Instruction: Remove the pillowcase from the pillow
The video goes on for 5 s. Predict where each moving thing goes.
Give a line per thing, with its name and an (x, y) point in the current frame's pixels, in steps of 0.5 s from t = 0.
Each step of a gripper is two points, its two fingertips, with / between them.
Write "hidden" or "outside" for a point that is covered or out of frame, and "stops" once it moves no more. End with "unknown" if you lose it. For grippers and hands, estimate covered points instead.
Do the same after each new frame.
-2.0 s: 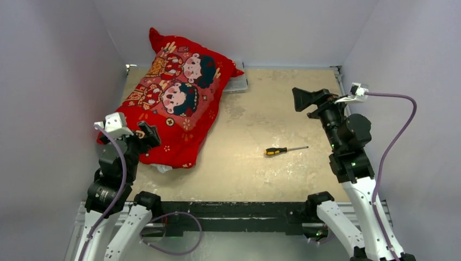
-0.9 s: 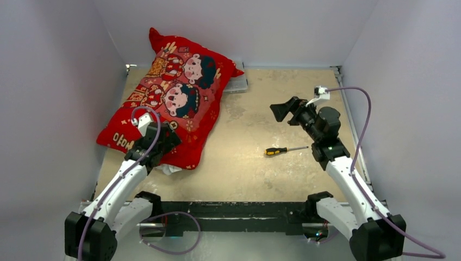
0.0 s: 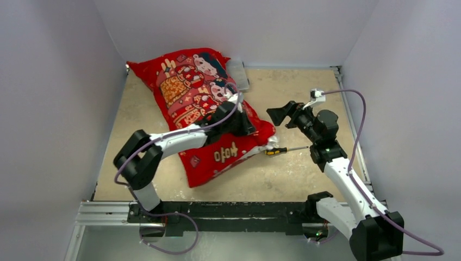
red printed pillowcase: (201, 112) (208, 115) (206, 114) (192, 108) (187, 105) stops
white pillow: (203, 115) (210, 117) (207, 116) (194, 110) (188, 106) stops
robot's left gripper: (255, 131)/(256, 130) (232, 114)/(245, 115) (200, 150)/(214, 150) (202, 148)/(216, 149) (207, 154)/(221, 157) (211, 157)/(226, 163) (209, 164)/(222, 170) (212, 163)/(215, 164) (217, 157)/(218, 157) stops
robot's right gripper: (268, 109)/(283, 108) (272, 106)/(288, 107) (253, 122)/(267, 124) (237, 106)/(238, 106) (233, 86)/(250, 89) (252, 109)/(268, 111) (250, 121)/(265, 122) (250, 122)/(265, 123) (248, 135)/(261, 134) (241, 150)/(248, 147) (229, 153)/(233, 150)

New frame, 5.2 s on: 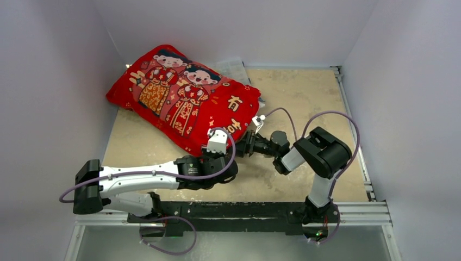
red printed pillowcase: (186, 102) (186, 102) (187, 100) (191, 99) (194, 99) (191, 95) (187, 89) (186, 89) (185, 93) (185, 94) (181, 96)
white pillow: (187, 105) (188, 104) (191, 105) (204, 110) (214, 117) (207, 113) (199, 107) (198, 108) (198, 113) (194, 115) (188, 118)
robot's left gripper: (220, 158)/(220, 158) (221, 159)/(221, 159) (208, 155)/(209, 155) (186, 148)/(187, 147) (174, 140)/(178, 138) (173, 135)/(192, 128) (178, 138)/(198, 134) (186, 141)/(207, 137) (193, 139)/(213, 138) (193, 142)/(213, 140) (200, 143)/(220, 142)
robot's right gripper: (225, 149)/(229, 147) (216, 151)/(222, 150) (222, 145)/(222, 145) (239, 145)/(239, 145) (245, 150)/(245, 150) (226, 150)/(226, 150) (198, 151)/(203, 147) (214, 137)/(231, 134) (244, 105)/(261, 108) (212, 145)/(226, 140) (224, 131)/(241, 129)

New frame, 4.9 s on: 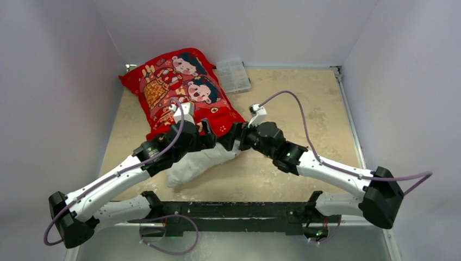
white pillow: (188, 118) (188, 119) (188, 119) (187, 120) (186, 121) (186, 121) (189, 123) (196, 125) (203, 127) (209, 125) (212, 125)
robot's left gripper: (196, 140)/(217, 138) (211, 150)/(234, 153) (214, 149)/(237, 149) (216, 156)/(218, 155) (213, 156)/(213, 155) (208, 157)/(209, 157) (207, 163)/(208, 163) (220, 165)/(221, 166) (241, 162)/(242, 163) (257, 144)/(263, 146) (231, 128)/(247, 131)
robot's right gripper: (219, 137)/(235, 134) (231, 126)/(248, 126) (229, 132)/(244, 131) (229, 133)/(242, 131) (228, 139)/(240, 135) (233, 140)/(233, 140) (240, 102)/(240, 102) (230, 83)/(230, 83) (243, 72)/(259, 75) (264, 82)/(282, 87) (233, 113)/(252, 114)

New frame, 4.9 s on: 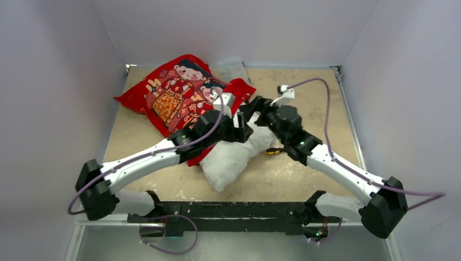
red printed pillowcase: (187, 102) (187, 102) (187, 102) (188, 102) (189, 103) (189, 103) (189, 103) (193, 103) (199, 102) (199, 97) (193, 98)
white pillow: (212, 125) (212, 125) (212, 125) (212, 127) (212, 128) (211, 128) (214, 126) (226, 120) (230, 125) (219, 128) (204, 137)
robot's left gripper: (236, 127)/(252, 130) (211, 144)/(227, 146) (192, 147)/(208, 148) (178, 148)/(198, 143) (178, 147)/(197, 141) (176, 152)/(195, 146) (192, 149)/(198, 147) (186, 136)/(187, 136) (176, 128)/(177, 128) (166, 118)/(175, 112) (160, 121)/(177, 113)
robot's right gripper: (240, 107)/(258, 108) (214, 135)/(233, 136) (226, 123)/(247, 127) (222, 139)/(243, 138) (211, 163)/(232, 159) (218, 158)/(219, 158) (223, 154)/(223, 154) (251, 130)/(252, 130) (258, 131)/(259, 131) (221, 143)/(221, 142) (190, 165)/(197, 158)

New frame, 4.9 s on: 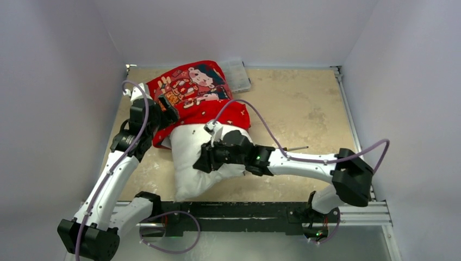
red printed pillowcase: (193, 98) (191, 95) (192, 96) (192, 97) (191, 98) (194, 97) (202, 95) (208, 96) (210, 100) (208, 104) (210, 106)
white pillow: (204, 137) (206, 141) (207, 141) (207, 144) (206, 146) (208, 145) (217, 145) (227, 147) (238, 149) (245, 149) (245, 149)
robot's left gripper: (160, 118)/(176, 110) (160, 125)/(180, 117) (197, 134)/(218, 134) (208, 140)/(231, 141) (213, 146)/(214, 146) (209, 150)/(210, 150) (209, 157)/(210, 157) (225, 159)/(226, 159) (254, 150)/(257, 151) (232, 132)/(242, 134) (194, 131)/(208, 129)
robot's right gripper: (194, 164)/(199, 159) (194, 132)/(209, 126) (236, 99)/(254, 100) (235, 113)/(251, 112) (230, 121)/(239, 119) (241, 100)/(241, 100) (251, 74)/(251, 74) (247, 66)/(261, 69) (262, 61)/(281, 64) (256, 88)/(276, 90) (232, 127)/(252, 126)

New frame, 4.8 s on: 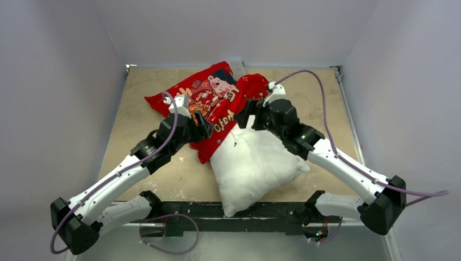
red printed pillowcase: (210, 106) (211, 107) (211, 107) (211, 107) (217, 108) (224, 111) (218, 108) (207, 102) (212, 105) (211, 107) (208, 107)
white pillow: (245, 149) (244, 150) (242, 149) (243, 149) (252, 151) (261, 158) (248, 160) (223, 159) (219, 166) stops
yellow and black screwdriver: hidden hidden (290, 149) hidden hidden hidden hidden (298, 172) stops
robot's left gripper: (200, 127)/(213, 126) (196, 136)/(209, 134) (196, 140)/(209, 139) (205, 142)/(212, 141) (203, 135)/(204, 135) (187, 126)/(188, 125) (177, 119)/(180, 117) (159, 115)/(175, 107) (166, 123)/(186, 116) (206, 133)/(228, 133) (212, 139)/(213, 139)
robot's right gripper: (236, 115)/(256, 115) (228, 144)/(249, 142) (230, 149)/(233, 148) (230, 143)/(231, 143) (241, 132)/(241, 132) (270, 124)/(271, 124) (248, 128)/(248, 128) (202, 144)/(205, 142) (218, 105)/(236, 102) (237, 96)/(255, 97) (227, 111)/(240, 110)

